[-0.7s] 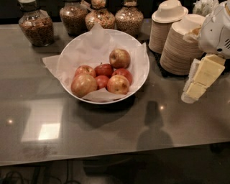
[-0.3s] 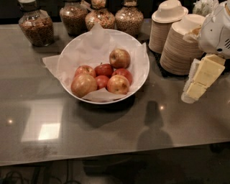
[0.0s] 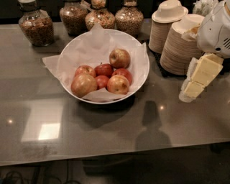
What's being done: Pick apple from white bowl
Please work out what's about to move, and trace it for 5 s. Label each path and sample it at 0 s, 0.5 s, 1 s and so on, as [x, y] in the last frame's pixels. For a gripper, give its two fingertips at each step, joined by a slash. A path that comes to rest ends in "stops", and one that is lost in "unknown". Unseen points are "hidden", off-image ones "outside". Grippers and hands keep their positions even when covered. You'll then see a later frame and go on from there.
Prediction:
robot gripper with yellow fingers: [185, 99]/[183, 37] [165, 103]/[158, 42] [157, 103]/[149, 44] [149, 102]/[144, 42] [115, 98]/[116, 37] [76, 100]/[86, 40] [60, 105]/[74, 46] [59, 110]/[74, 52] [65, 109]/[79, 54] [69, 107]/[83, 55] [72, 105]/[87, 57]

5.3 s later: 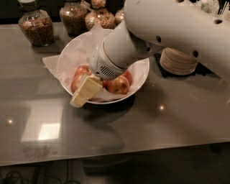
large red-yellow apple: [84, 86] [84, 86] [84, 86] [84, 86] [84, 86] [84, 86] [84, 86] [84, 86] [85, 86] [79, 80] [75, 77]
robot gripper with yellow fingers: [75, 105]/[89, 59] [77, 102]/[90, 63] [78, 103]/[90, 64] [75, 103]/[86, 66] [73, 103]/[85, 69] [75, 105]/[86, 71] [77, 100]/[83, 75] [77, 99]/[84, 76] [77, 99]/[84, 76] [72, 93]/[79, 70] [68, 91]/[74, 67]

